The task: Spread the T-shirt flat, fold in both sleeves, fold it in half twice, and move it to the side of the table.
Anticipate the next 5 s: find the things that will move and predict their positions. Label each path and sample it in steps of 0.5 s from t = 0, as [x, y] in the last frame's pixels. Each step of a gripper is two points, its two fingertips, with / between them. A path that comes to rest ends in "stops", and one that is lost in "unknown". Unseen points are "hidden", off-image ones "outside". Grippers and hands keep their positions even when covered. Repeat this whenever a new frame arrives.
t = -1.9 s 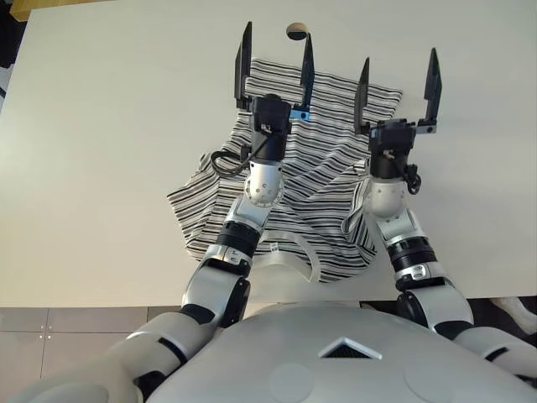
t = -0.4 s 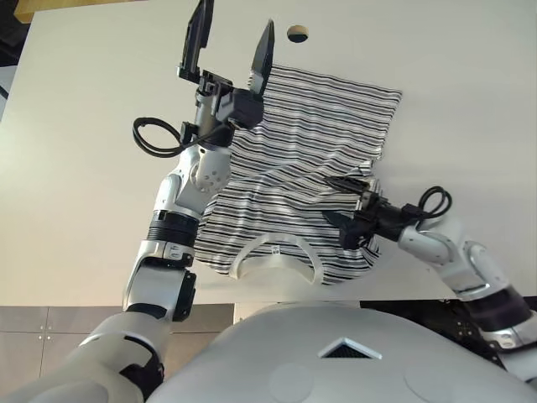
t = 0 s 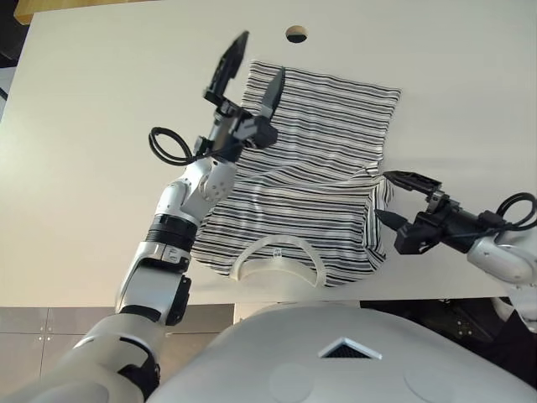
black-and-white striped T-shirt: [296, 174] [296, 174] [302, 174] [308, 176] [310, 176] [314, 178] [318, 179] [325, 185] [328, 188] stops
left gripper: [248, 31]/[284, 67] [254, 51]/[283, 85] [267, 69]/[292, 102] [261, 82]/[281, 114] [255, 84]/[274, 116] [249, 79]/[267, 111] [237, 61]/[258, 94] [207, 31]/[235, 67] [171, 79]/[204, 113] [183, 180]/[196, 210] [219, 208]/[221, 238]
right gripper: [383, 174]/[374, 211] [422, 154]/[408, 192] [385, 179]/[381, 213] [423, 178]/[416, 212] [408, 181]/[401, 215] [427, 148]/[413, 184] [409, 154]/[398, 190] [375, 209]/[375, 240] [414, 147]/[377, 196] [454, 59]/[399, 115] [457, 51]/[403, 106]

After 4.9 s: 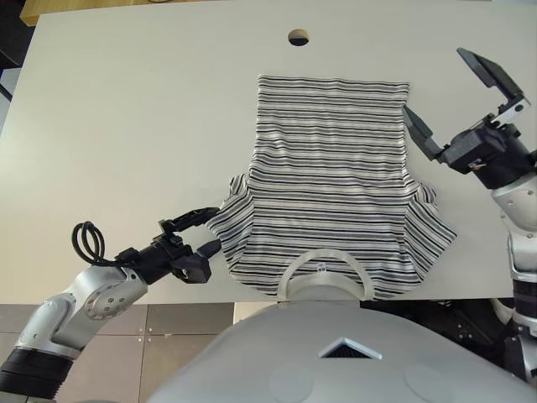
left gripper: [220, 209]/[223, 241] [215, 202]/[213, 225] [211, 212]/[211, 217] [255, 213]/[254, 219] [295, 216]/[294, 222] [288, 141]/[298, 167] [273, 110]/[287, 137] [264, 93]/[281, 121] [265, 99]/[282, 125] [266, 104]/[282, 130] [264, 122]/[278, 147]
right gripper: [457, 49]/[404, 104] [454, 58]/[401, 113] [458, 60]/[404, 114] [465, 64]/[410, 116] [471, 67]/[415, 118] [480, 206]/[460, 242] [460, 205]/[446, 241] [446, 212]/[439, 238] [442, 219]/[441, 230] [418, 210]/[420, 217] [378, 203]/[381, 212]

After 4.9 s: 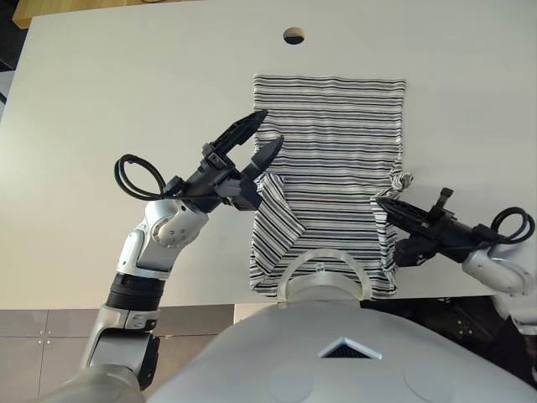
black-and-white striped T-shirt: [328, 186] [328, 186] [327, 186] [327, 186] [327, 186] [327, 186] [327, 186] [327, 186] [327, 187] [330, 164] [331, 126]
left gripper: [268, 110]/[284, 135] [247, 169]/[255, 195] [226, 228]/[227, 256] [260, 256]/[254, 284] [267, 274]/[262, 288] [268, 278]/[264, 287] [269, 278]/[266, 284] [272, 278]/[269, 284] [270, 277]/[267, 283] [274, 198]/[272, 204] [280, 83]/[280, 89]
right gripper: [376, 199]/[379, 206] [386, 219]/[390, 236] [396, 239]/[401, 267] [383, 252]/[389, 280] [379, 268]/[383, 281] [378, 263]/[383, 282] [377, 254]/[385, 284] [375, 268]/[381, 284] [384, 265]/[386, 271] [399, 186]/[399, 192] [406, 85]/[402, 90]

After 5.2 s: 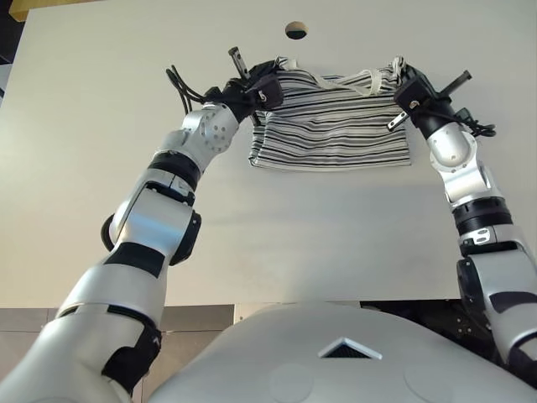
black-and-white striped T-shirt: [331, 118] [330, 118] [337, 129] [322, 155] [275, 206] [293, 198] [312, 189] [330, 181] [330, 181] [330, 181] [324, 195]
left gripper: [281, 60]/[281, 66] [263, 58]/[271, 79] [195, 22]/[227, 34] [156, 2]/[201, 13] [160, 7]/[202, 28] [196, 77]/[222, 101] [232, 147]/[242, 174] [268, 217]/[262, 248] [280, 225]/[274, 247] [293, 233]/[285, 246] [279, 246]/[274, 253]
right gripper: [404, 65]/[399, 70] [406, 57]/[393, 79] [397, 118]/[390, 139] [357, 169]/[357, 189] [272, 205]/[277, 225] [313, 209]/[317, 231] [354, 214]/[358, 237] [395, 218]/[399, 243] [384, 228]/[388, 243] [373, 237]/[378, 243] [370, 251]/[375, 257]

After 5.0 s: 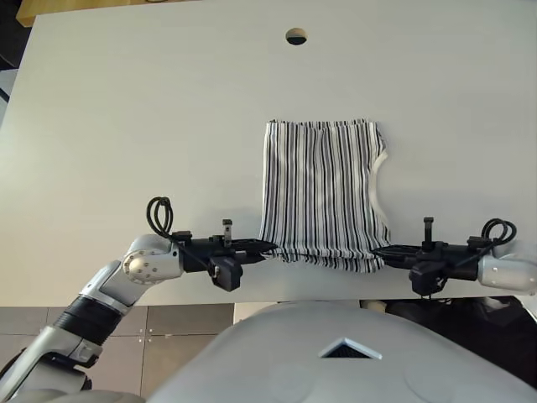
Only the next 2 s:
black-and-white striped T-shirt: [324, 195] [321, 155] [354, 135] [387, 115] [414, 99]
left gripper: [279, 246]/[274, 253] [278, 129]/[277, 134] [237, 86]/[249, 94] [197, 43]/[221, 53] [164, 8]/[199, 20]
right gripper: [370, 251]/[375, 257] [377, 125]/[375, 135] [396, 113]/[393, 122] [415, 101]/[411, 108] [430, 91]/[425, 97]

